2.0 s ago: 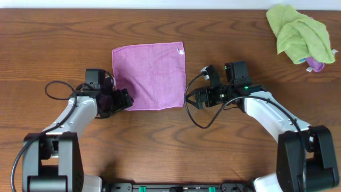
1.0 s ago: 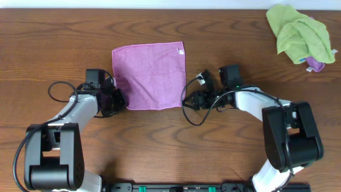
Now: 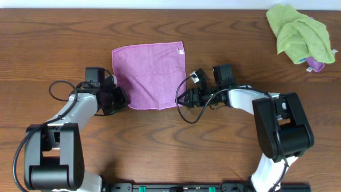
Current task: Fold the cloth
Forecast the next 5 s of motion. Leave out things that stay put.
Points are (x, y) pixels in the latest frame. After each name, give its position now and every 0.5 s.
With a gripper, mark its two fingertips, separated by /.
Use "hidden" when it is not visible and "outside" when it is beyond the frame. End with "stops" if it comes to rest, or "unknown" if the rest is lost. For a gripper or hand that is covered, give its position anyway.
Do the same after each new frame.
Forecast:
purple cloth: (150, 76) (151, 74) (153, 69) (153, 68) (152, 69) (151, 70) (150, 63) (149, 61) (150, 58) stops
robot's left gripper: (129, 102)/(129, 102) (130, 85)/(131, 85) (129, 74)/(130, 74) (127, 71)/(127, 70) (127, 73)/(127, 72) (123, 81)/(123, 81) (117, 82)/(118, 82) (116, 74)/(116, 74) (116, 61)/(117, 61) (115, 52)/(115, 52) (115, 56)/(117, 55)
robot's right gripper: (177, 102)/(185, 102) (177, 103)/(187, 104) (176, 104)/(186, 104) (169, 103)/(179, 104) (174, 104)/(178, 104) (178, 103)/(178, 103) (182, 79)/(182, 79) (181, 65)/(181, 65) (177, 51)/(177, 51) (173, 42)/(173, 42) (174, 44)/(176, 44)

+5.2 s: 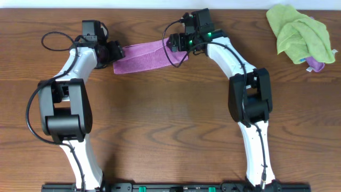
robot's left gripper: (107, 59)/(123, 52) (103, 60)/(119, 52) (111, 43)/(126, 38) (111, 44)/(127, 39) (114, 54)/(131, 49) stops
robot's right gripper: (167, 44)/(185, 43) (173, 47)/(192, 47) (178, 40)/(198, 39) (174, 30)/(189, 30) (167, 38)/(178, 42) (168, 39)/(178, 44) (170, 38)/(179, 42) (169, 39)/(177, 43) (173, 41)/(173, 41) (175, 46)/(175, 46) (171, 43)/(182, 50)

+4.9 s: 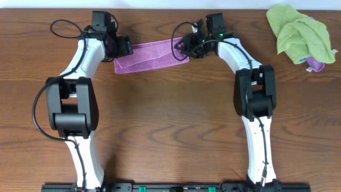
robot's left gripper: (113, 53)/(131, 49) (114, 54)/(131, 49) (126, 49)/(127, 49) (130, 55)/(130, 55) (127, 54)/(127, 54) (126, 59)/(127, 59) (120, 58)/(121, 58) stops
robot's right gripper: (174, 46)/(181, 51) (169, 36)/(183, 43) (184, 44)/(205, 44) (196, 51)/(216, 46) (197, 42)/(218, 38) (184, 41)/(203, 42) (178, 51)/(196, 56) (178, 51)/(196, 57) (174, 47)/(189, 55) (169, 48)/(181, 55) (175, 55)/(175, 55)

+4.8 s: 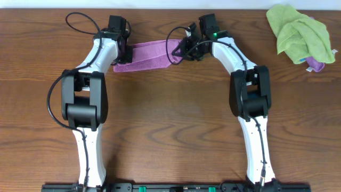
purple cloth: (148, 55) (148, 56) (148, 55) (147, 55) (145, 55) (144, 56) (142, 56) (140, 56) stops
robot's left gripper: (121, 59)/(122, 59) (122, 59)/(123, 59) (128, 60)/(128, 60) (129, 60)/(130, 60) (131, 60)/(131, 60) (128, 59)/(129, 59) (107, 39)/(107, 39) (93, 41)/(93, 41) (93, 41)/(93, 41) (93, 41)/(93, 41) (86, 44)/(87, 44)
robot's right gripper: (173, 54)/(176, 55) (177, 57)/(177, 57) (176, 49)/(176, 49) (160, 51)/(160, 51) (152, 53)/(152, 53) (151, 53)/(151, 53) (149, 53)/(149, 53) (133, 53)/(133, 53) (133, 51)/(133, 51) (130, 58)/(134, 57) (121, 56)/(138, 53)

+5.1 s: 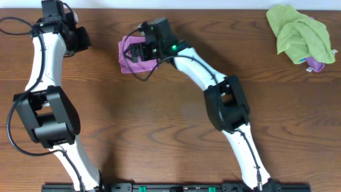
purple cloth: (138, 54) (138, 54) (138, 54) (138, 54) (138, 54) (141, 54) (145, 54) (148, 54) (129, 40) (110, 29) (93, 29)
robot's left gripper: (83, 46)/(88, 44) (93, 62)/(112, 56) (103, 60)/(124, 55) (105, 60)/(125, 55) (111, 59)/(131, 54) (117, 64)/(134, 56) (120, 62)/(134, 52) (138, 62)/(138, 62) (132, 58)/(132, 58) (96, 31)/(96, 31) (79, 30)/(79, 30)
robot's right gripper: (127, 53)/(144, 51) (193, 44)/(221, 37) (236, 74)/(275, 66) (259, 115)/(297, 119) (255, 107)/(290, 115) (255, 105)/(290, 113) (253, 101)/(289, 109) (253, 99)/(288, 108) stops

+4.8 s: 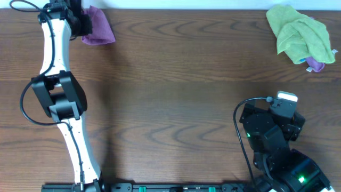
purple cloth: (96, 27) (87, 33) (85, 31) (82, 30) stops
robot's left gripper: (86, 29)/(86, 29) (75, 35)/(76, 35) (72, 32)/(72, 32) (53, 31)/(76, 30) (52, 17)/(67, 15) (60, 16)/(81, 9) (68, 12)/(82, 5) (72, 14)/(73, 14) (69, 20)/(69, 20) (73, 24)/(74, 23) (78, 35)/(78, 35)
robot's right gripper: (253, 99)/(288, 108) (253, 96)/(287, 105) (251, 94)/(286, 104) stops

